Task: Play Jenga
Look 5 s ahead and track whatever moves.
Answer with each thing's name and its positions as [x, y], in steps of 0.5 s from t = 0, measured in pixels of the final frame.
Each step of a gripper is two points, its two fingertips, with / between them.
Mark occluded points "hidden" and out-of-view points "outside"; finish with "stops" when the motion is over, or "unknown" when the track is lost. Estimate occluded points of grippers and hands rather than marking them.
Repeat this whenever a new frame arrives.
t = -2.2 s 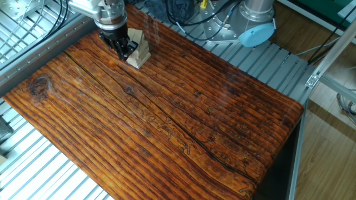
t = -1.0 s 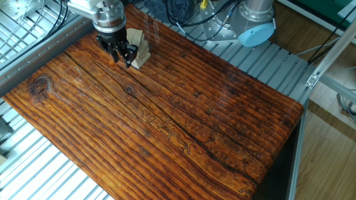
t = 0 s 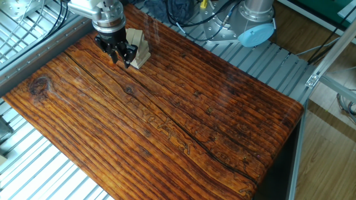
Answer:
gripper: [128, 66]/[117, 62] [131, 65]/[120, 61] [131, 62]/[120, 59] [133, 61]/[122, 58] [133, 60]/[122, 57] [133, 59]/[122, 56] [132, 58]/[122, 55] [131, 58]/[123, 56] stops

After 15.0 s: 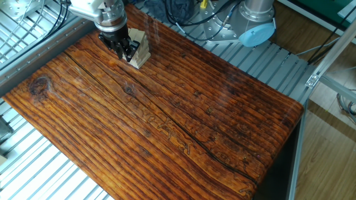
gripper: [129, 60]/[123, 58] [129, 60]/[123, 58] [128, 60]/[123, 59] [127, 61]/[122, 59] [127, 61]/[122, 59] [126, 62]/[121, 60] [125, 63]/[120, 61] stops

